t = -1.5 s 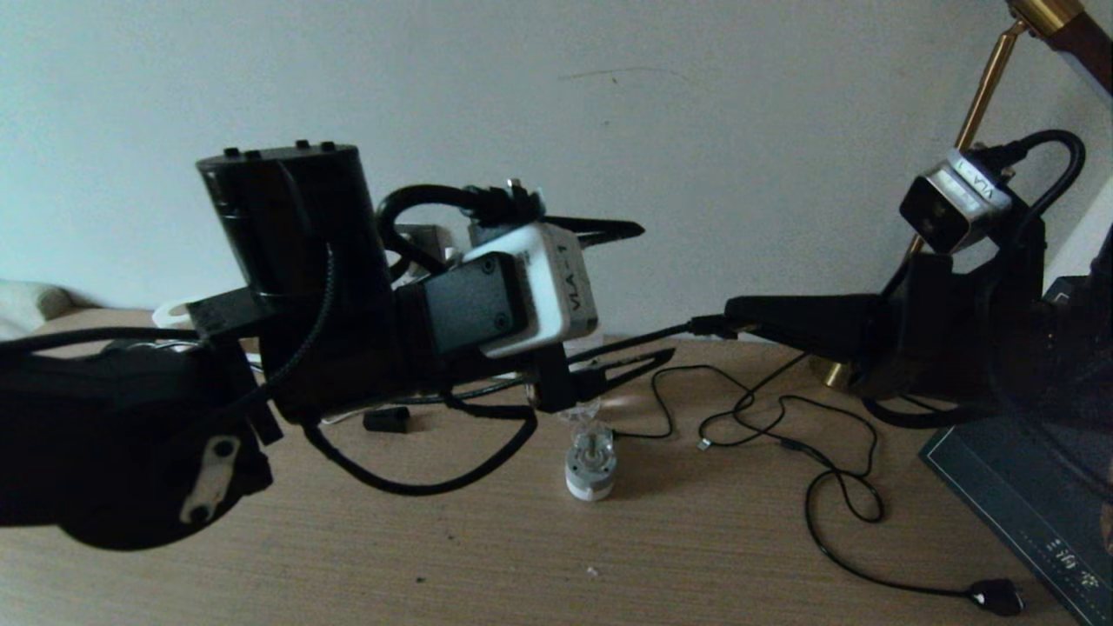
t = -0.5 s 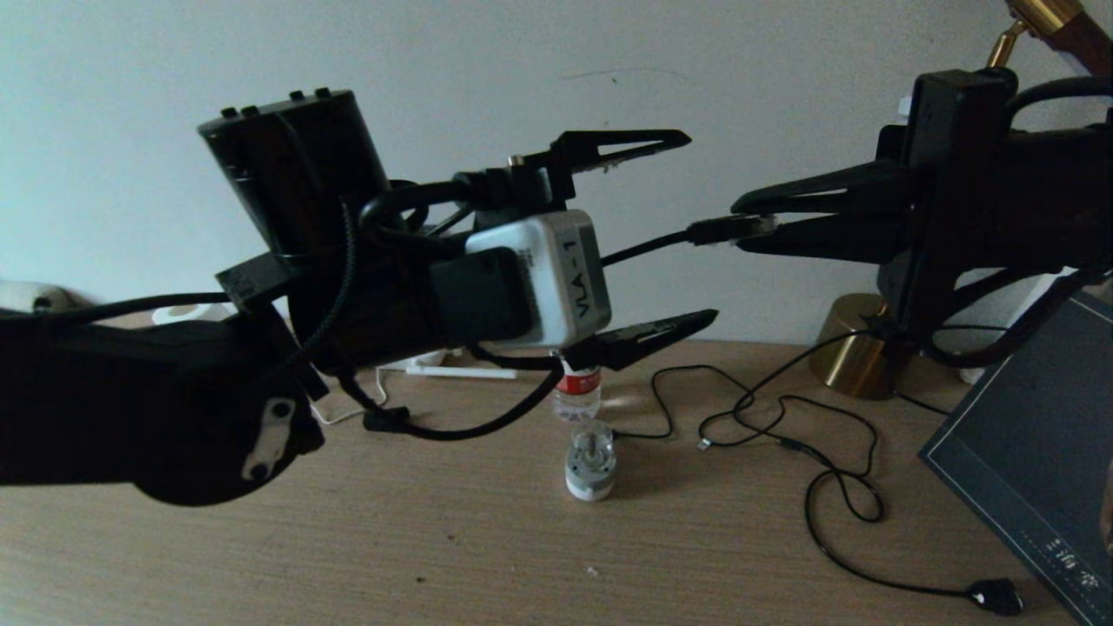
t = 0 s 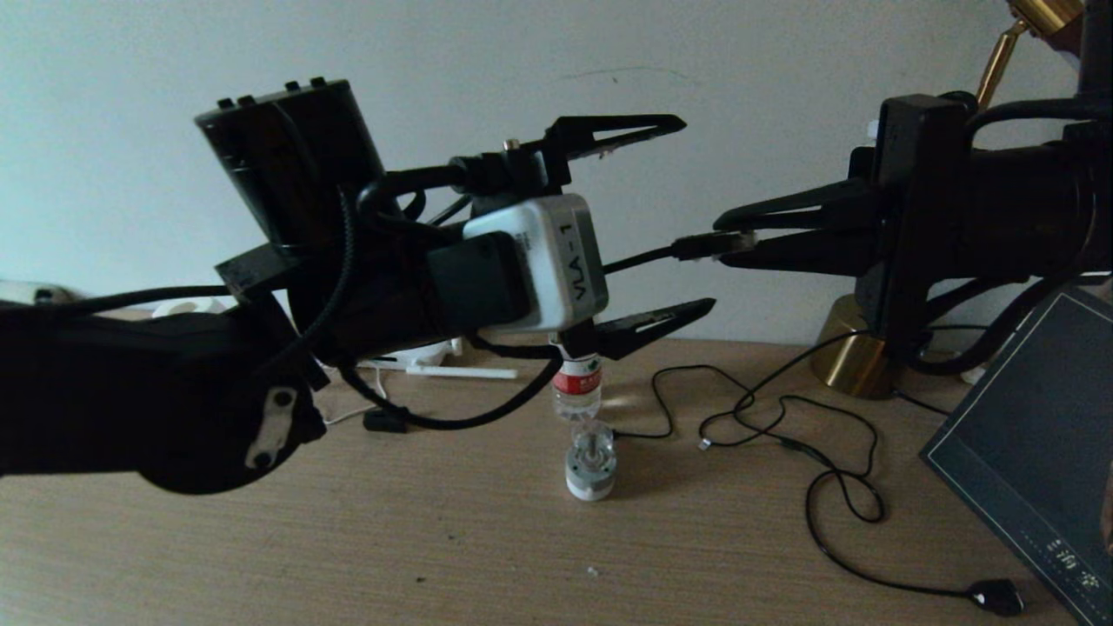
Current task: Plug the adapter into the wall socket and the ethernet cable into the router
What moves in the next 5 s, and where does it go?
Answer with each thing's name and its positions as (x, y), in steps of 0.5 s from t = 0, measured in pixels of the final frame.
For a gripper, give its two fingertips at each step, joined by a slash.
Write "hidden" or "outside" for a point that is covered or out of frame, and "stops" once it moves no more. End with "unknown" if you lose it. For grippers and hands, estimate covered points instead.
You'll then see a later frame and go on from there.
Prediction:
black ethernet cable: (383, 349) (375, 352) (367, 355) (362, 356) (362, 355) (362, 355) (362, 355) (365, 351) (353, 350) (285, 373) (220, 427)
robot's left gripper: (693, 159)/(713, 327) (620, 179)/(646, 333) (615, 176)/(643, 327) (629, 178)/(656, 330) (665, 186)/(689, 352) (642, 183)/(673, 353) (646, 195)/(672, 332) (667, 262)/(669, 272) (668, 261)/(670, 272) (535, 306)/(538, 314) (434, 350)/(437, 353)
robot's right gripper: (722, 231)/(722, 247) (699, 234)/(699, 250) (679, 246)/(680, 260) (678, 246)/(679, 260) (679, 240)/(680, 256) (680, 239)/(681, 255) (681, 239)/(681, 255) (680, 237)/(681, 253) (678, 210)/(682, 286) (727, 212)/(743, 315) (953, 319)/(1000, 372)

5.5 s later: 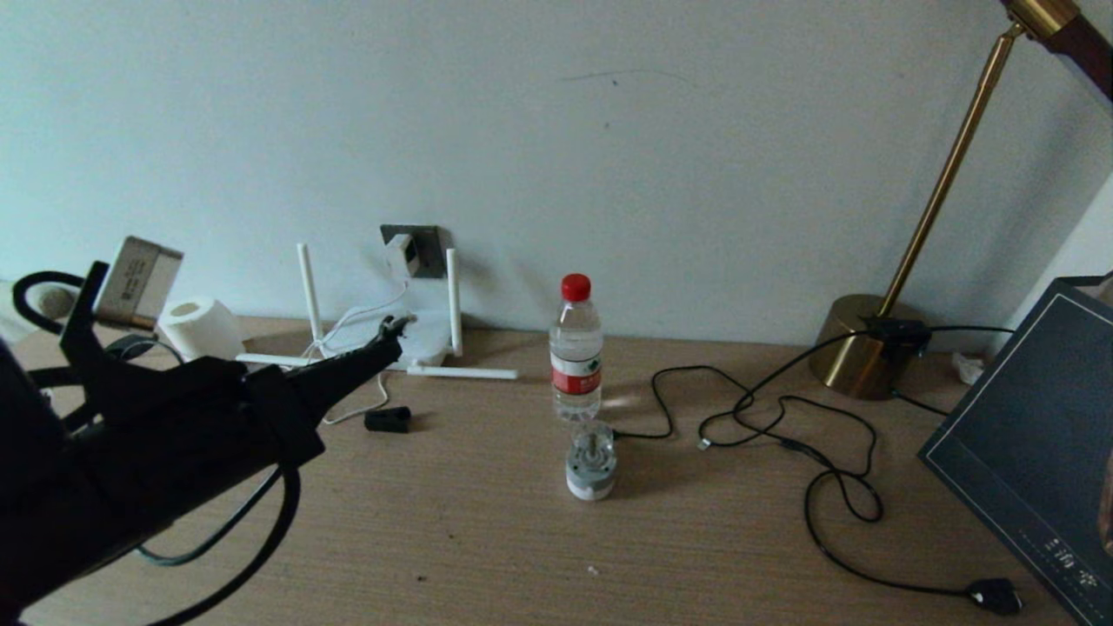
robot's left gripper: (394, 368)/(398, 368) (365, 400)/(370, 399) (360, 424)/(364, 423) (375, 428)/(379, 427) (376, 422)/(380, 422) (374, 409)/(378, 408) (371, 401)/(375, 401) stops

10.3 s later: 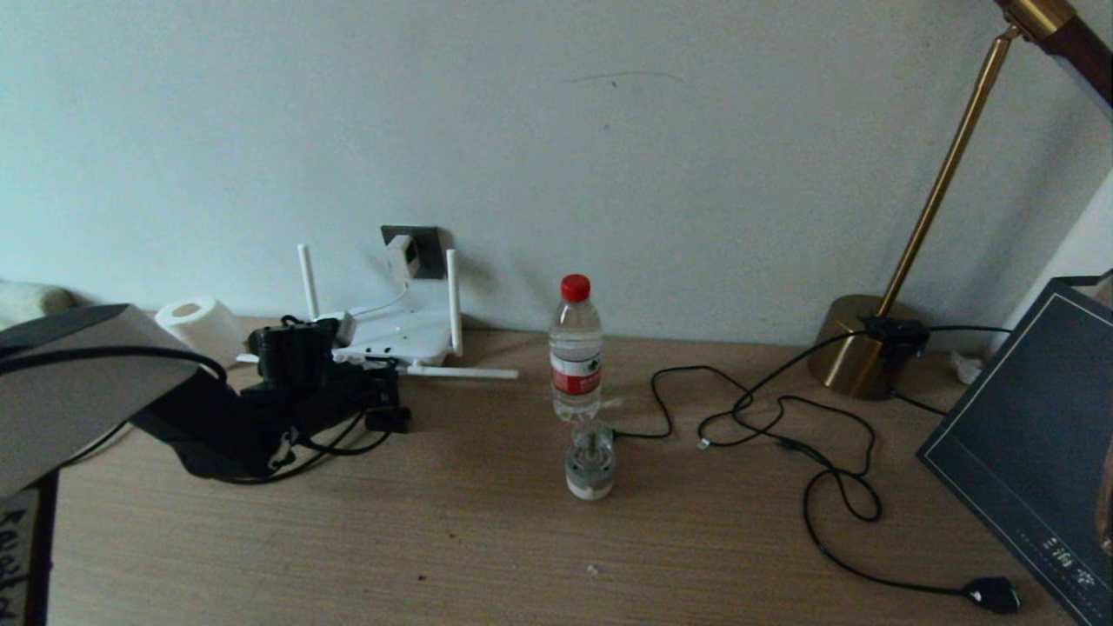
robot's left gripper: (387, 384)/(391, 383) (389, 383)/(392, 383) (390, 379)/(394, 379) (390, 380)/(393, 379) (381, 380)/(398, 379) (367, 381)/(411, 379) (359, 375)/(416, 374) (369, 355)/(404, 358) (308, 446)/(310, 447) (72, 578)/(75, 578) outside

